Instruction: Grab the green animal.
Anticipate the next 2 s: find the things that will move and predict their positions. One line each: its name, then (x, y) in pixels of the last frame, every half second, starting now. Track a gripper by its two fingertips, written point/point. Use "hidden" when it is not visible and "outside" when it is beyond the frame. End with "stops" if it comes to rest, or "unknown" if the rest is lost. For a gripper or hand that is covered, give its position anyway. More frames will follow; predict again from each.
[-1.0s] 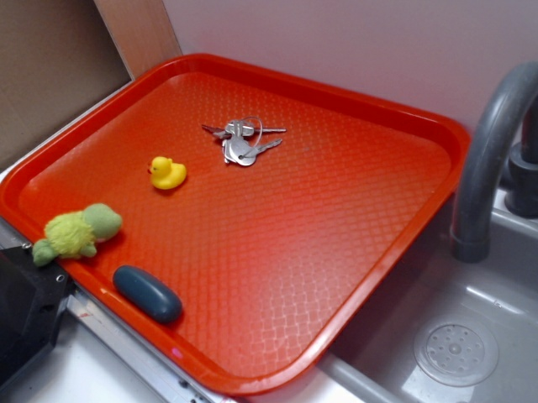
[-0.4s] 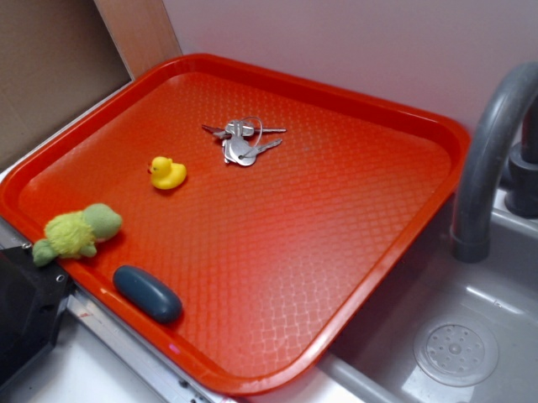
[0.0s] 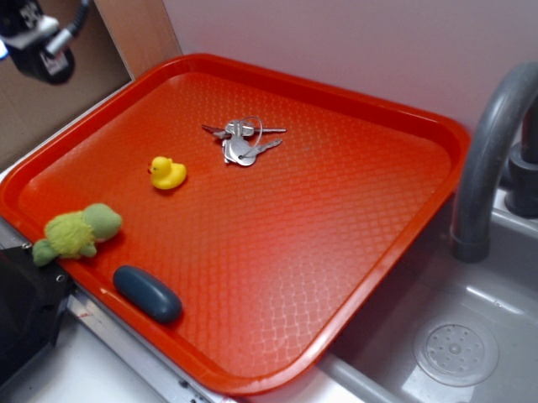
robot's right gripper: (13, 49)/(60, 68) (57, 125)/(100, 159) (70, 174)/(108, 214) (82, 213)/(116, 253) (89, 220)/(117, 258)

